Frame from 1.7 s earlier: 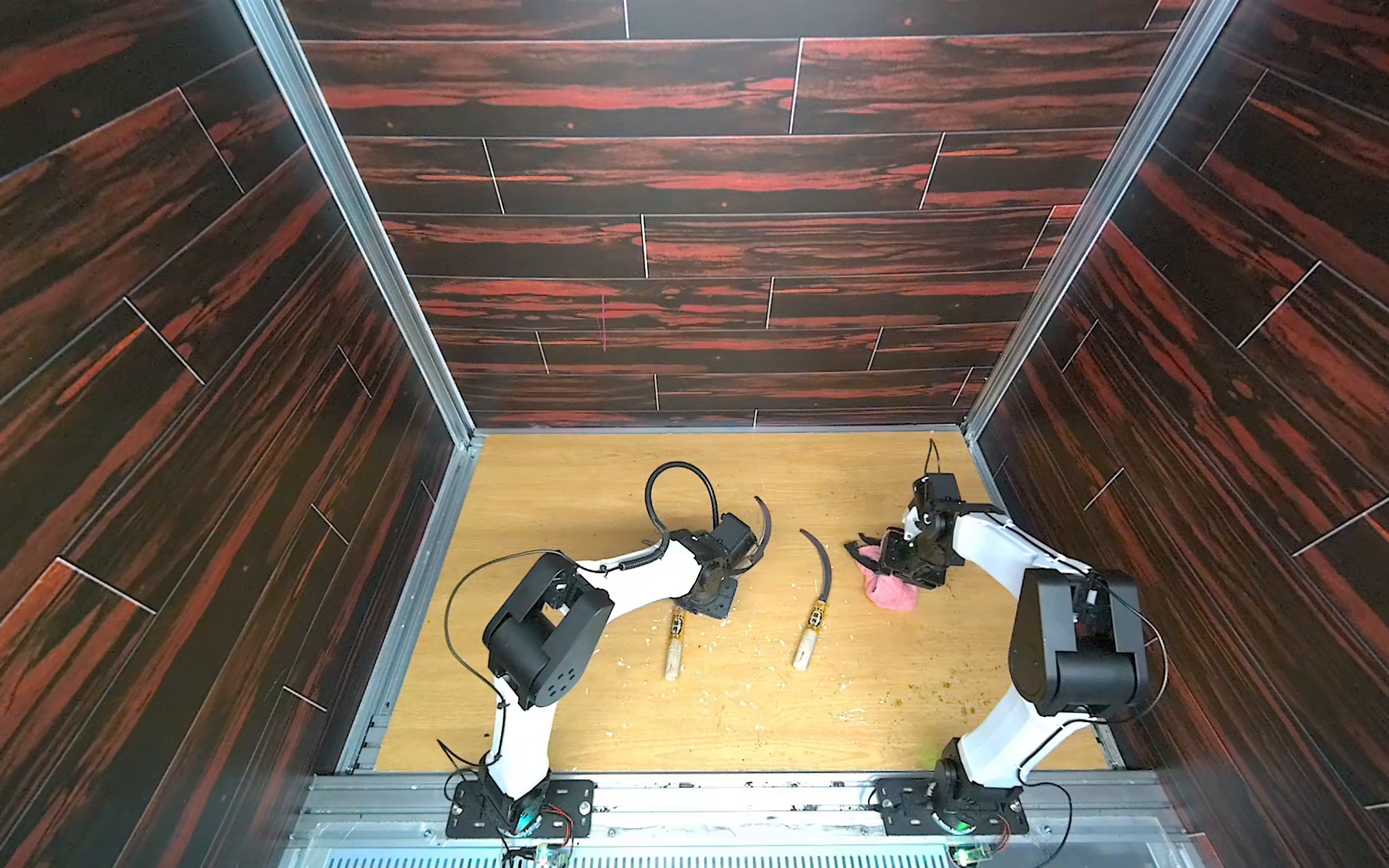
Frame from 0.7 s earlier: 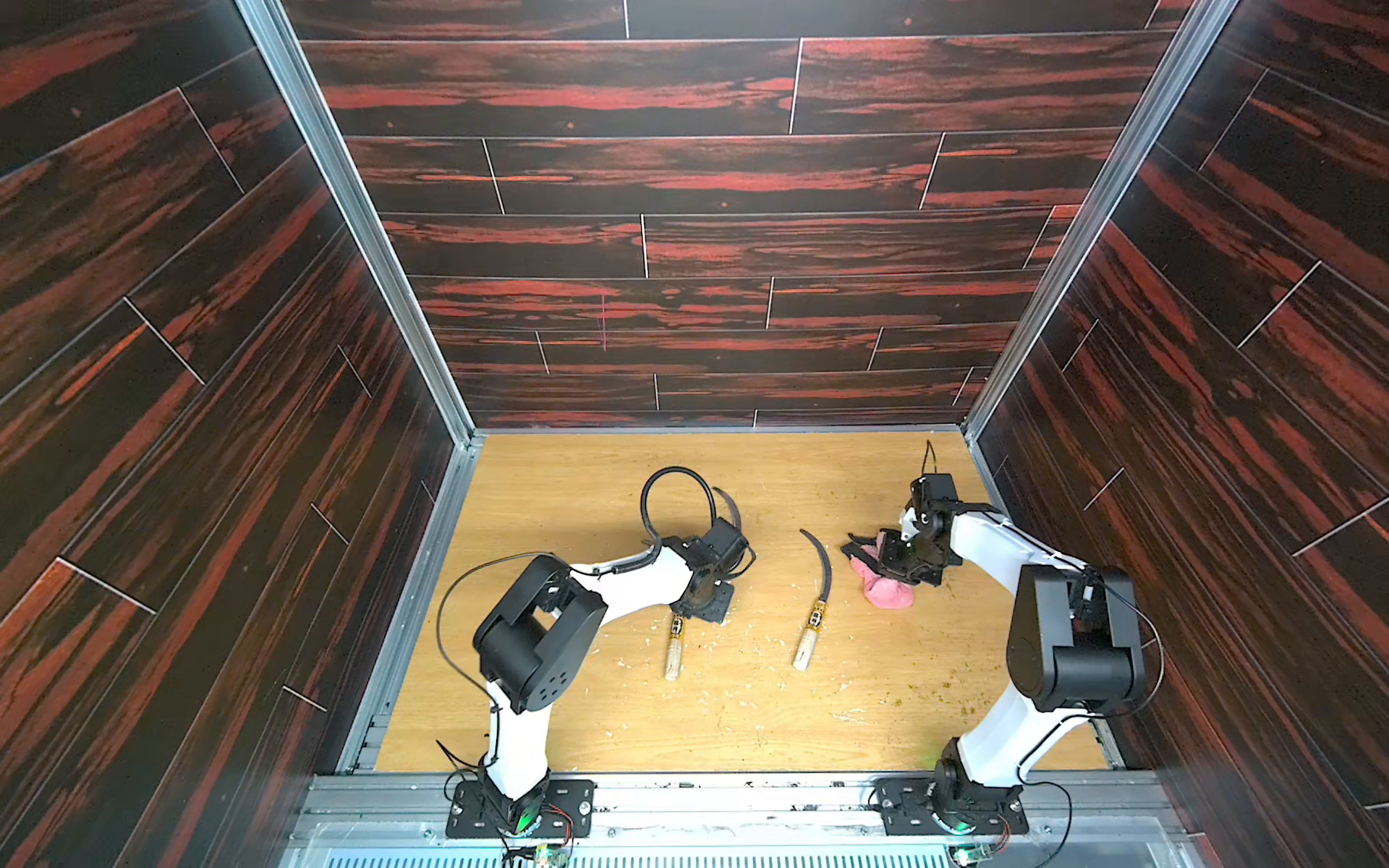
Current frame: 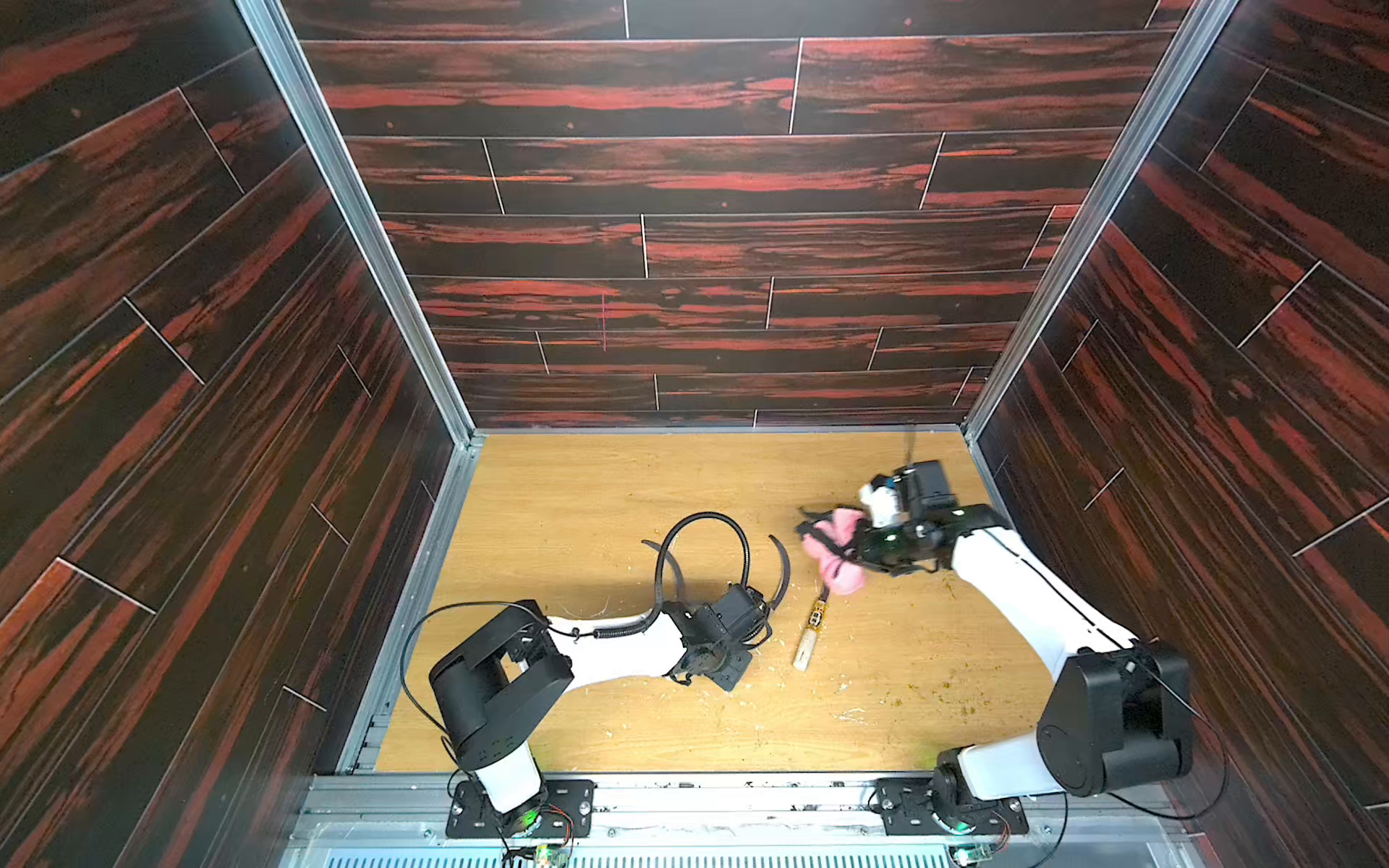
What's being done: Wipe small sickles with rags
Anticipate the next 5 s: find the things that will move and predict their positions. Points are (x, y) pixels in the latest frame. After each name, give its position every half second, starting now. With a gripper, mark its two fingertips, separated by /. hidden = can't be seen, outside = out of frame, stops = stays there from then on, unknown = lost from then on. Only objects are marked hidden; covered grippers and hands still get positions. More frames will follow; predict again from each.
pink rag: (836, 551) (786, 577) (741, 600) (736, 610) (753, 584) (771, 559) (767, 571) (745, 602) (723, 614) (734, 592) (752, 579)
small sickle with pale wooden handle: (760, 614) (748, 619) (736, 623) (727, 625) (741, 601) (755, 578) (751, 584) (737, 604) (726, 607) (728, 603) (737, 600)
right gripper: (799, 527)/(805, 519) (745, 554)/(751, 545) (698, 578)/(702, 570) (690, 586)/(694, 577) (711, 557)/(715, 548) (732, 529)/(736, 518) (724, 542)/(729, 531) (699, 578)/(704, 568) (675, 589)/(680, 579) (693, 567)/(697, 556) (714, 550)/(718, 539)

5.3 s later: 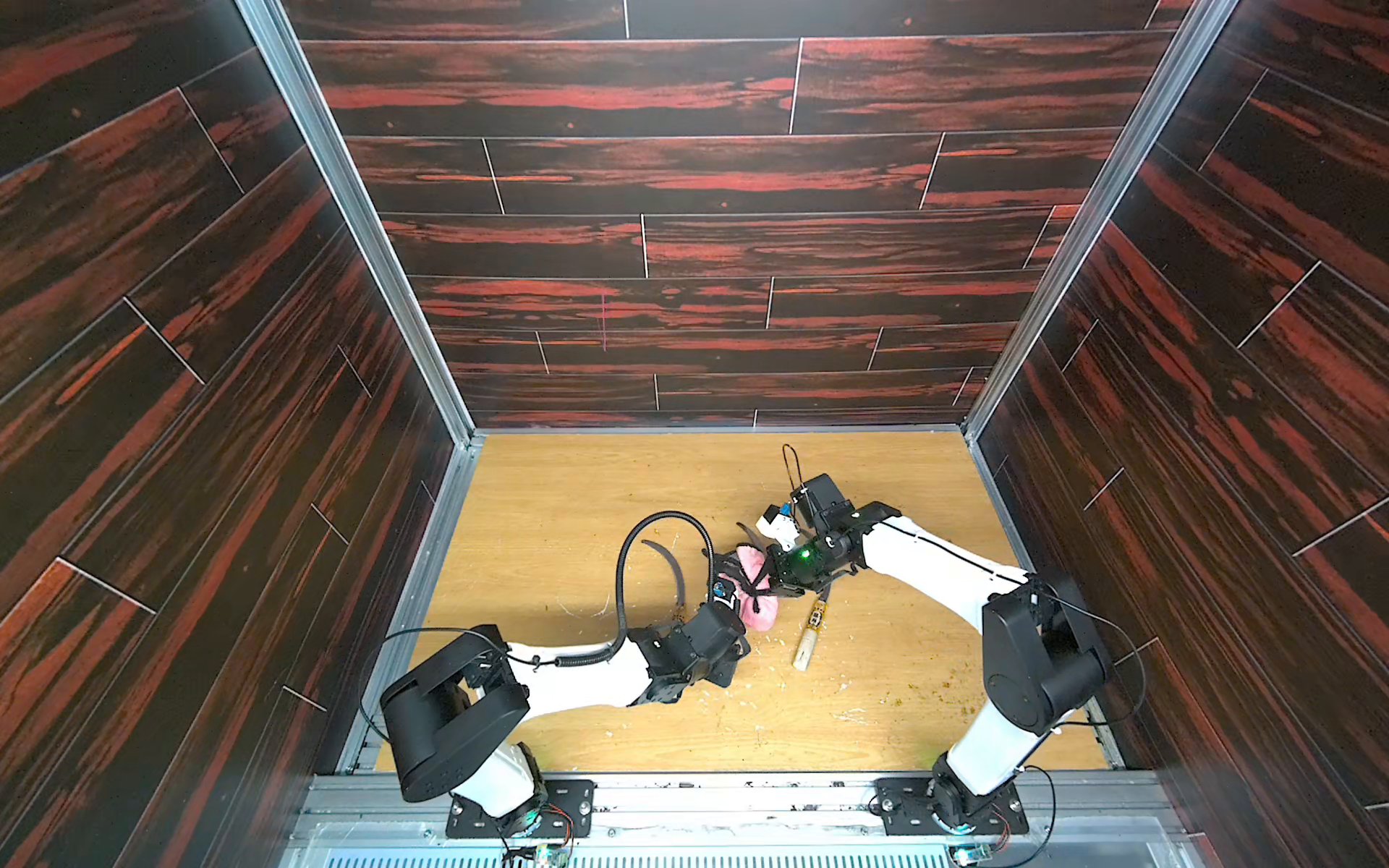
pink rag: (753, 588) (731, 602) (730, 602) (757, 575) (752, 565) (744, 575) (730, 597) (743, 578) (744, 562) (751, 551) (755, 592)
right gripper: (710, 562)/(714, 551) (688, 578)/(692, 568) (688, 576)/(693, 567) (723, 542)/(727, 532) (713, 535)/(717, 524) (702, 548)/(707, 537) (686, 572)/(691, 561) (705, 547)/(710, 536) (705, 527)/(710, 516) (716, 510)/(723, 499) (716, 564)/(723, 556)

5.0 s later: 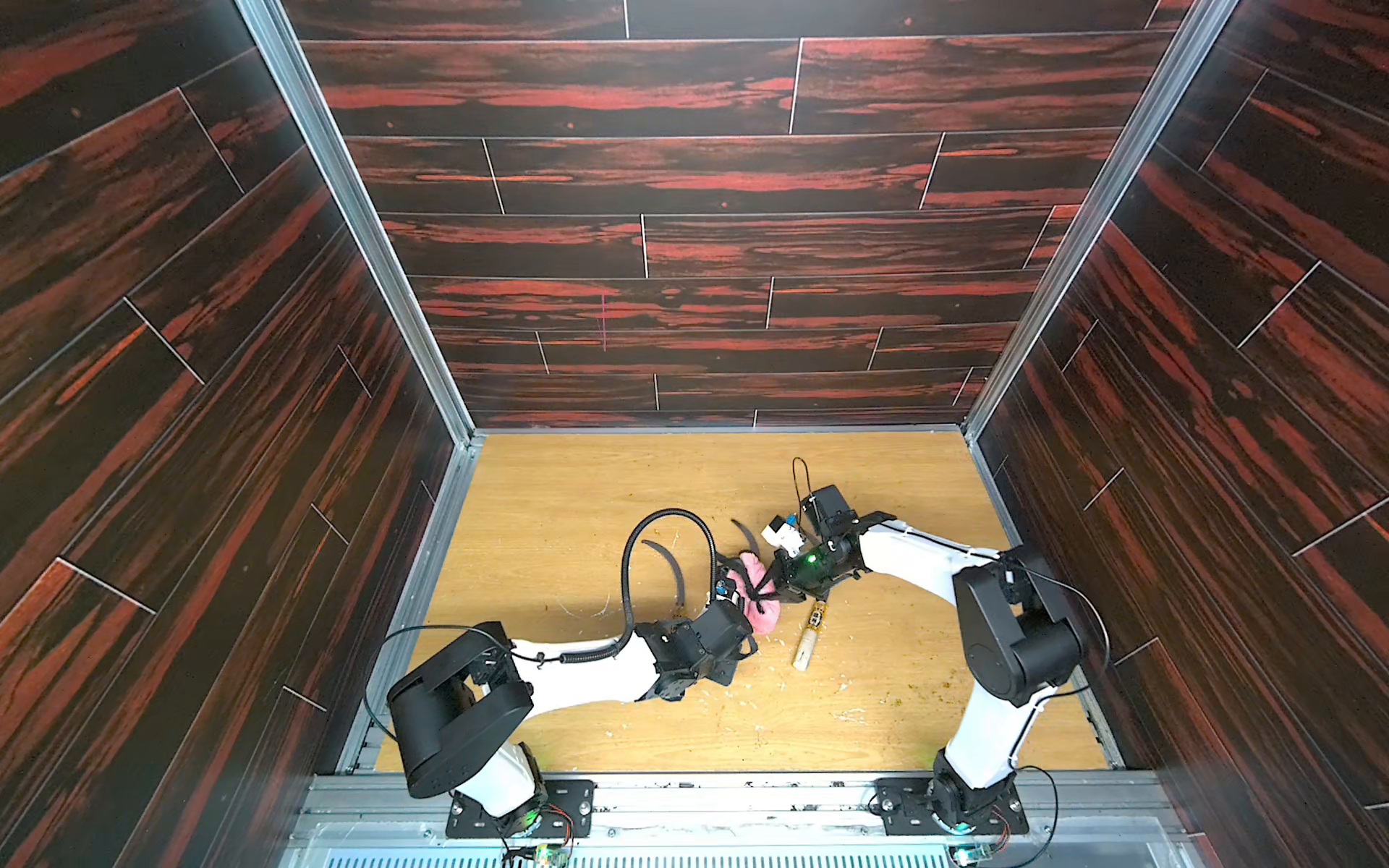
pink rag: (755, 592) (760, 584) (776, 551) (793, 533) (804, 526) (807, 527) (795, 543) (769, 577) (753, 602) (754, 589) (756, 569)
small sickle with pale wooden handle: (742, 597) (742, 597) (742, 598) (743, 600) (744, 592) (744, 588) (736, 598) (729, 618) stops
right gripper: (716, 564)/(723, 556) (722, 553)/(727, 542) (740, 515)/(745, 504) (760, 493)/(764, 482) (771, 484)/(775, 474) (774, 483)/(778, 475) (758, 505)/(762, 496) (729, 547)/(734, 537) (716, 572)/(723, 564) (721, 556)/(728, 546) (725, 529)/(731, 519)

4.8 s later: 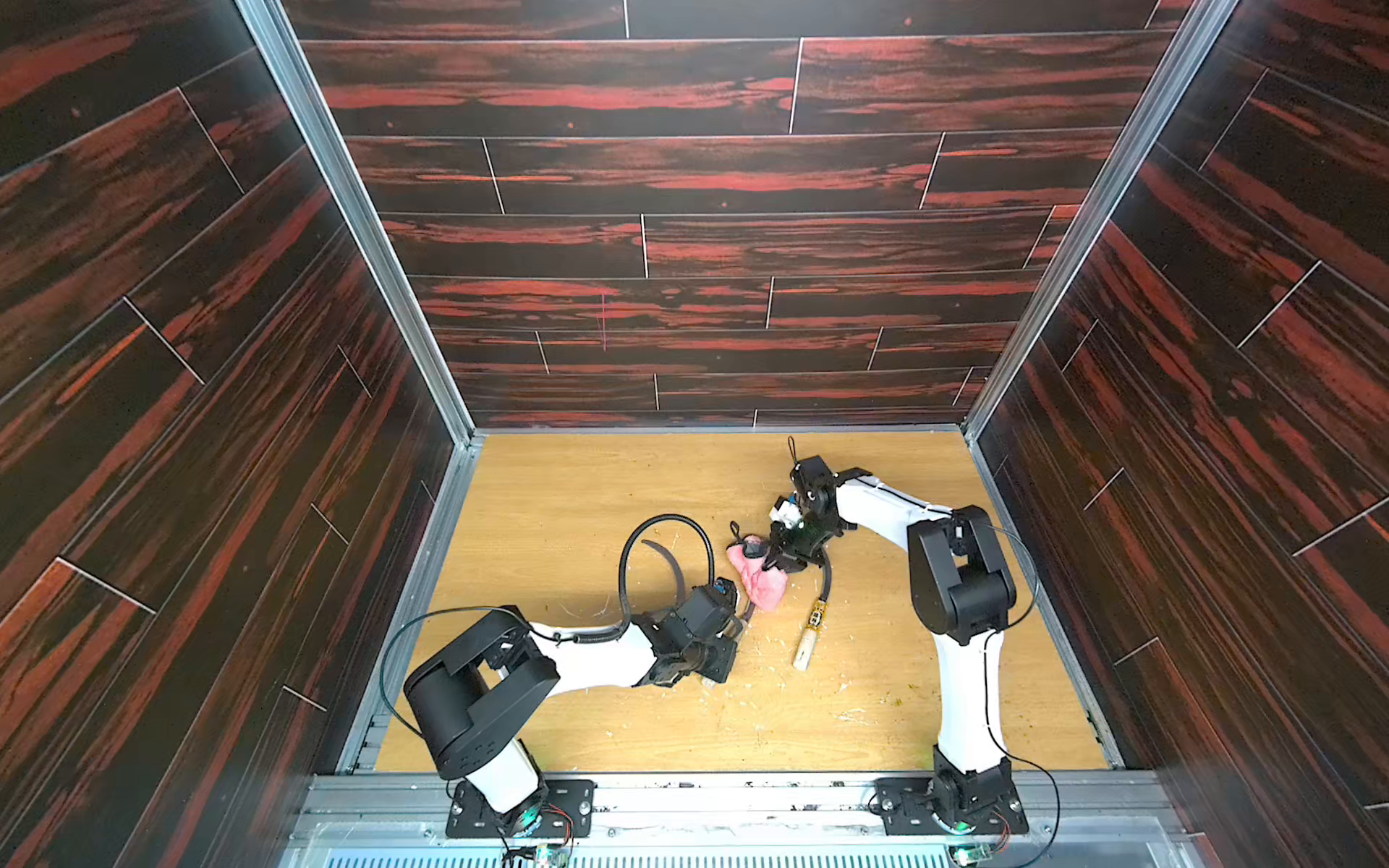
pink rag: (760, 575) (751, 560) (757, 514) (770, 537) (773, 589) (764, 601) (764, 558) (766, 516) (775, 558) (766, 601) (761, 565)
right gripper: (729, 534)/(736, 523) (718, 523)/(725, 512) (738, 473)/(744, 462) (747, 496)/(754, 486) (739, 556)/(745, 545) (729, 571)/(736, 560) (730, 533)/(739, 524) (734, 495)/(744, 488) (738, 534)/(744, 525) (729, 579)/(736, 569) (726, 545)/(733, 536)

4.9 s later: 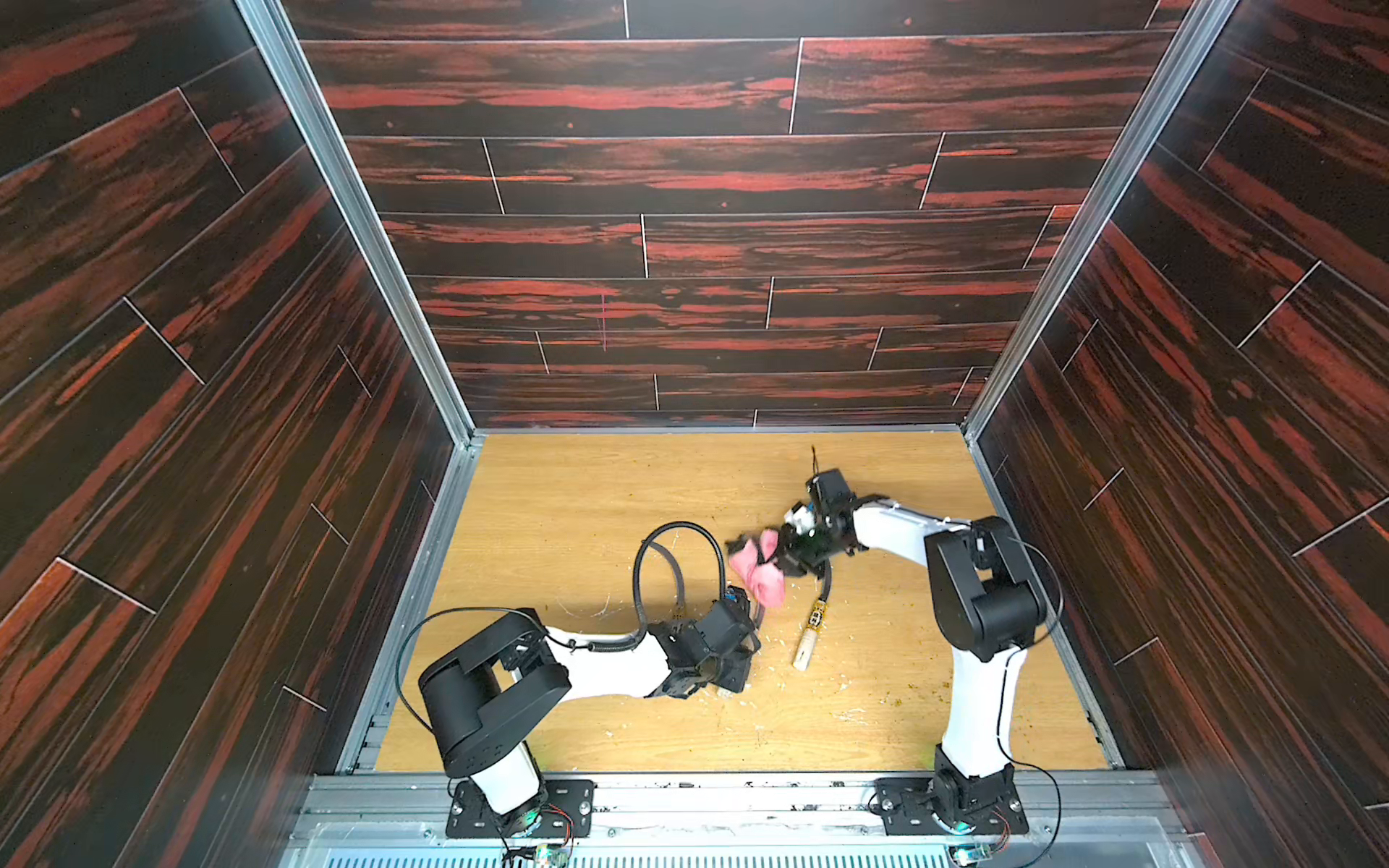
pink rag: (760, 569) (765, 550) (770, 546) (774, 566) (786, 560) (804, 533) (815, 532) (823, 533) (825, 532) (806, 519) (795, 502)
small sickle with pale wooden handle: (742, 623) (742, 619) (739, 612) (732, 603) (727, 598) (729, 601) (732, 600) (733, 596) (735, 579) (747, 522) (767, 509)
left gripper: (729, 651)/(742, 658) (731, 647)/(744, 653) (730, 640)/(743, 645) (727, 628)/(740, 631) (725, 622)/(738, 625) (726, 624)/(740, 626) (727, 620)/(743, 622) (728, 613)/(744, 615) (734, 595)/(746, 599) (757, 543)/(757, 554) (773, 526)/(773, 536)
right gripper: (725, 549)/(731, 540) (730, 527)/(738, 519) (734, 523)/(742, 514) (735, 543)/(742, 534) (745, 536)/(752, 528) (765, 507)/(771, 498) (776, 506)/(782, 497) (784, 507)/(790, 498) (785, 504)/(792, 496) (765, 487)/(772, 478) (760, 473)/(767, 464)

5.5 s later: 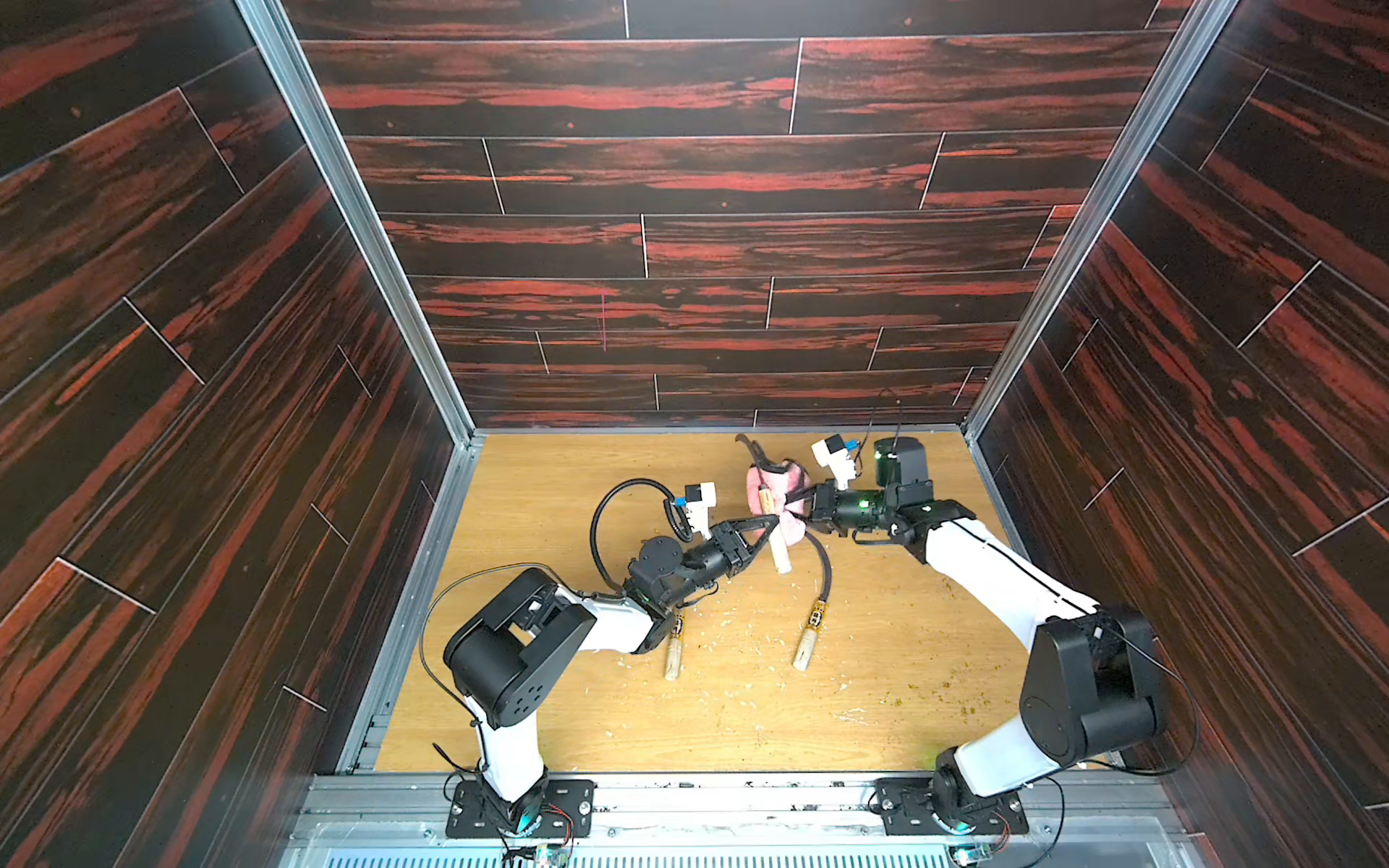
pink rag: (777, 503) (771, 541) (782, 549) (792, 528) (780, 535) (768, 542) (768, 576) (777, 593) (786, 596) (781, 603) (773, 610)
small sickle with pale wooden handle: (770, 501) (754, 489) (734, 484) (738, 490) (747, 488) (757, 486) (745, 480) (734, 500) (717, 529) (708, 539) (708, 538)
left gripper: (777, 516)/(775, 527) (761, 506)/(759, 517) (744, 500)/(741, 511) (746, 505)/(744, 516) (755, 504)/(753, 515) (764, 503)/(762, 514) (754, 495)/(752, 506) (742, 516)/(740, 527) (726, 546)/(724, 557) (716, 557)/(714, 568) (716, 556)/(714, 566)
right gripper: (753, 471)/(762, 462) (751, 506)/(760, 497) (761, 509)/(770, 500) (764, 481)/(772, 471) (757, 497)/(766, 487) (751, 512)/(760, 503) (746, 542)/(755, 533) (747, 559)/(756, 541) (750, 567)/(757, 543) (739, 579)/(748, 558) (725, 590)/(736, 573)

